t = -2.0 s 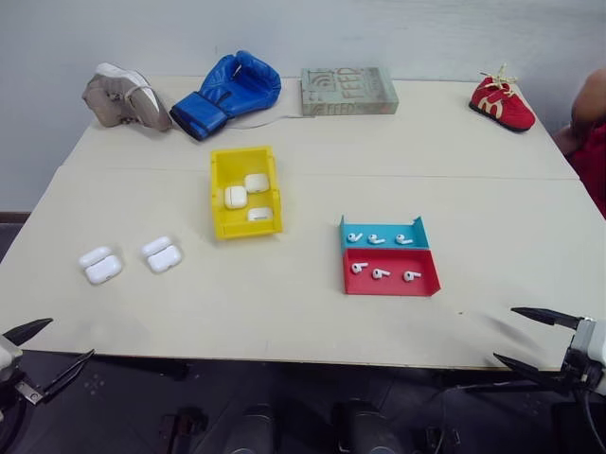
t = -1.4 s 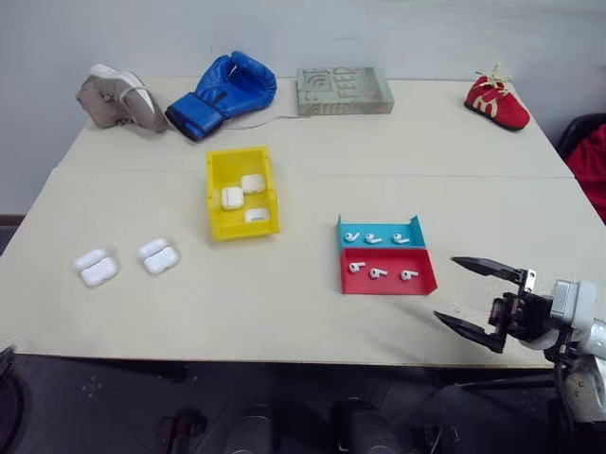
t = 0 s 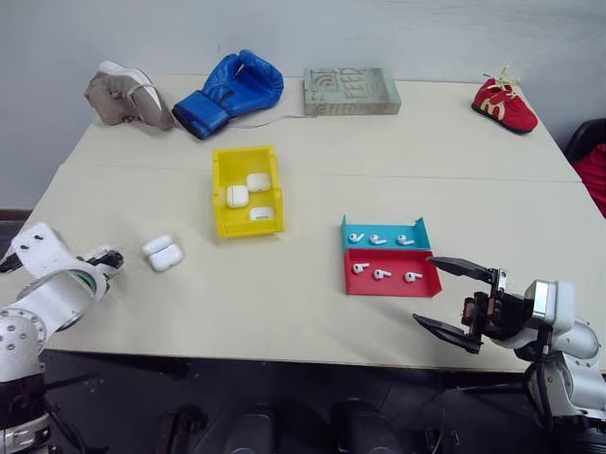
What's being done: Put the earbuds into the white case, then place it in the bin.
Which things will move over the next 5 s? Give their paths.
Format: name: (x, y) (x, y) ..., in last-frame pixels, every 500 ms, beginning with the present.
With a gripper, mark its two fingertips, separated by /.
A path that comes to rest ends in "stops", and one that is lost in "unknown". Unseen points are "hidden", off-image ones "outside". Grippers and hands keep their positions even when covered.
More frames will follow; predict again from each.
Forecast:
white earbud case: (99, 266) (99, 266) (99, 266) (105, 263) (94, 256) (226, 217) (307, 254) (320, 276) (322, 283) stops
left gripper: (76, 263)/(119, 256) (82, 273)/(133, 257) (83, 273)/(133, 255) (91, 274)/(131, 258) (80, 266)/(116, 253) (219, 213)/(246, 237) (303, 243)/(322, 284) (317, 262)/(333, 304) (320, 270)/(335, 310) stops
right gripper: (426, 258)/(412, 315) (428, 255)/(409, 312) (429, 256)/(411, 314) (428, 254)/(408, 311) (428, 256)/(408, 313) (463, 269)/(440, 320) (521, 290)/(489, 331) (478, 280)/(460, 314) (423, 263)/(419, 287) (419, 265)/(418, 285) (417, 267)/(415, 287)

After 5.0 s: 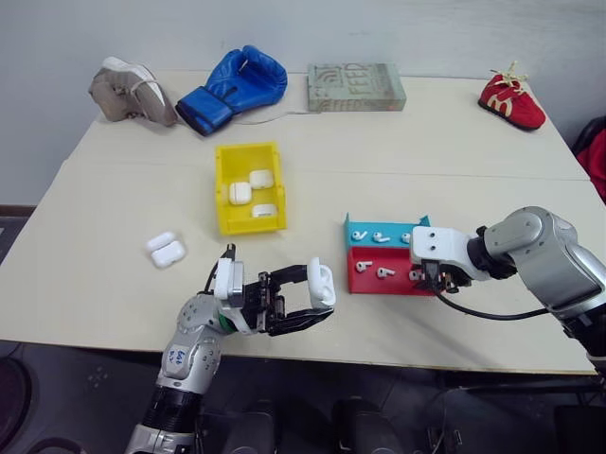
white earbud case: (321, 283) (319, 283) (318, 283) (318, 282) (326, 270) (323, 247) (326, 237) (327, 241) (327, 249) (327, 257) (323, 261)
white earbud: (413, 276) (413, 276) (413, 276) (416, 276) (413, 209) (353, 213) (341, 218) (342, 223) (337, 238) (334, 239) (327, 242)
left gripper: (318, 270)/(334, 310) (317, 270)/(333, 310) (316, 270)/(332, 310) (316, 270)/(332, 309) (320, 253)/(341, 304) (318, 238)/(339, 281) (319, 231)/(342, 272) (321, 234)/(343, 277) (321, 239)/(341, 284) (322, 245)/(342, 291) (318, 249)/(339, 294)
right gripper: (417, 267)/(415, 287) (415, 268)/(413, 286) (415, 269)/(413, 285) (415, 272)/(414, 281) (410, 200)/(404, 216) (347, 199)/(342, 220) (336, 204)/(330, 224) (338, 210)/(333, 231) (333, 225)/(329, 247) (331, 226)/(327, 247) (358, 233)/(350, 255)

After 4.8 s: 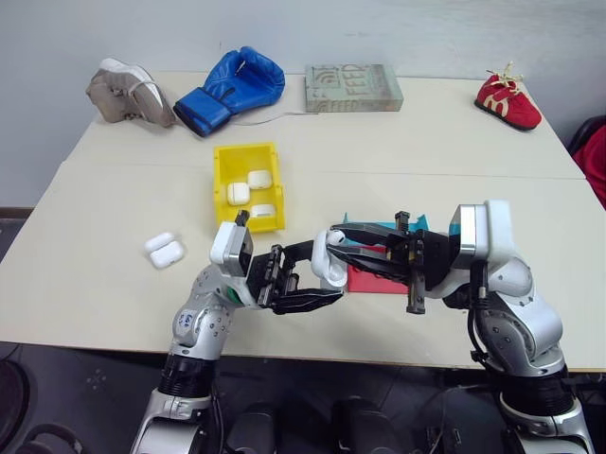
white earbud case: (328, 260) (316, 263) (305, 266) (296, 267) (310, 266) (311, 267) (309, 268) (308, 268) (310, 265) (314, 251) (315, 230)
white earbud: (332, 239) (320, 246) (308, 253) (299, 257) (312, 255) (313, 256) (312, 257) (311, 258) (312, 254) (317, 241) (321, 219)
white earbud: hidden hidden hidden (405, 239) (405, 239) (405, 239) (405, 239) (406, 239) (406, 233) (389, 213) (352, 197)
left gripper: (323, 248)/(344, 294) (312, 252)/(331, 294) (301, 256)/(319, 293) (294, 258)/(311, 291) (306, 255)/(325, 289) (307, 256)/(325, 290) (305, 258)/(324, 292) (304, 259)/(322, 292) (306, 254)/(324, 288) (309, 241)/(330, 276) (311, 222)/(333, 255)
right gripper: (329, 227)/(326, 247) (401, 243)/(388, 267) (473, 258)/(449, 287) (509, 240)/(481, 277) (418, 201)/(414, 227) (403, 223)/(404, 241) (403, 226)/(404, 243) (403, 229)/(404, 243) (403, 227)/(402, 237) (386, 206)/(383, 218) (351, 188)/(345, 202)

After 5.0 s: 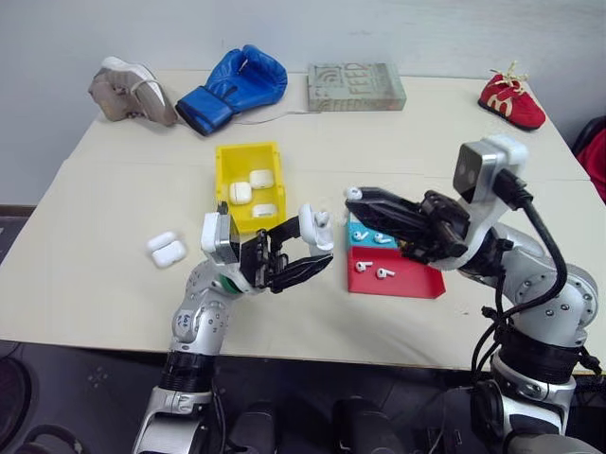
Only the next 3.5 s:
white earbud case: (315, 230) (318, 229) (319, 227) (322, 247) (328, 265) (317, 255) (289, 221) (260, 186)
white earbud: (321, 219) (323, 218) (322, 217) (326, 238) (330, 257) (319, 247) (291, 214) (262, 180)
white earbud: (352, 197) (337, 216) (326, 231) (328, 253) (332, 271) (321, 261) (293, 226) (265, 191)
left gripper: (311, 222)/(333, 255) (313, 222)/(336, 254) (313, 221)/(337, 253) (319, 236)/(335, 270) (327, 249)/(337, 285) (310, 235)/(322, 269) (265, 193)/(288, 220) (221, 150)/(254, 171)
right gripper: (351, 188)/(345, 202) (338, 207)/(331, 223) (334, 223)/(330, 248) (352, 234)/(352, 252) (346, 254)/(346, 259) (370, 263)/(365, 274) (411, 246)/(391, 274) (452, 228)/(417, 273)

